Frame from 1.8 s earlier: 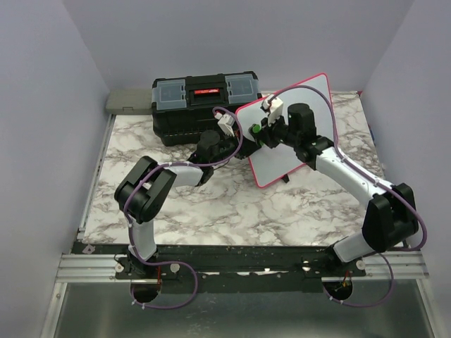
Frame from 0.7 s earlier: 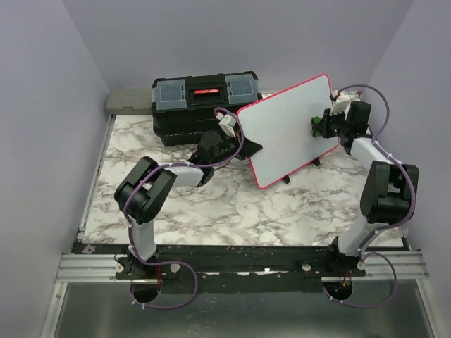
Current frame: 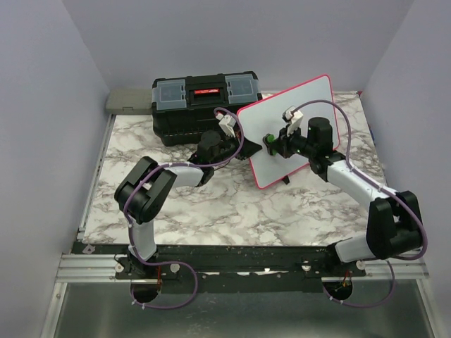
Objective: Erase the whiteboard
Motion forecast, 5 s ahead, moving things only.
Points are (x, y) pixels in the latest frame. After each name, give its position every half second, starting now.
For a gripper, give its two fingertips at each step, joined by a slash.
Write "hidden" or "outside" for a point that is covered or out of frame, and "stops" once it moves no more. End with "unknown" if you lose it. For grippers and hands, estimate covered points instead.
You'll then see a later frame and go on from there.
pink-framed whiteboard: (290, 131) (292, 133) (290, 132) (292, 134) (294, 136) (295, 137) stops
green eraser: (270, 144) (321, 115) (321, 105) (322, 118) (322, 130) (319, 142) (289, 139) (273, 132) (291, 134) (309, 136) (325, 136)
robot's left gripper: (262, 146)/(262, 146) (264, 148)/(264, 148) (263, 147)/(263, 147) (264, 149)/(264, 149) (265, 150)/(265, 150) (266, 151)/(266, 151) (265, 150)/(265, 150) (267, 152)/(267, 152) stops
robot's right gripper: (271, 143)/(272, 142) (319, 114)/(320, 114) (320, 103)/(321, 103) (266, 120)/(267, 119) (290, 144)/(292, 144) (318, 140)/(319, 140) (272, 165)/(273, 164) (266, 123)/(267, 122) (253, 137)/(254, 137) (296, 132)/(297, 132) (335, 137)/(336, 137)

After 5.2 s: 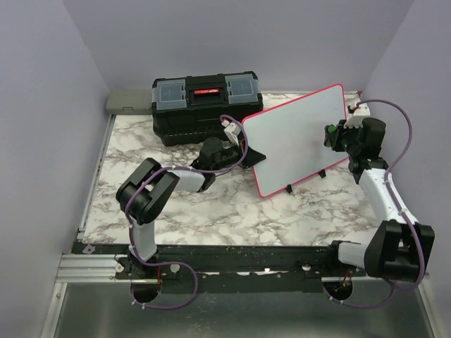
green eraser: (330, 136) (317, 145) (319, 145) (319, 146) (318, 146) (320, 159) (342, 186) (343, 199) (348, 196) stops
robot's left gripper: (265, 156)/(265, 156) (263, 158)/(263, 159) (261, 157)/(264, 159) (256, 151)/(265, 156) (245, 149)/(259, 156) (226, 147)/(240, 158) (203, 146)/(217, 157) (185, 156)/(203, 174) (179, 167)/(199, 182) (171, 166)/(193, 179) (167, 166)/(190, 176)
robot's right gripper: (330, 135)/(331, 135) (317, 144)/(318, 144) (319, 144)/(320, 144) (319, 144)/(320, 144) (318, 145)/(319, 145) (320, 157)/(321, 157) (342, 184)/(343, 184) (341, 197)/(344, 196) (337, 180)/(355, 175) (332, 150)/(353, 145) (325, 152)/(342, 148)

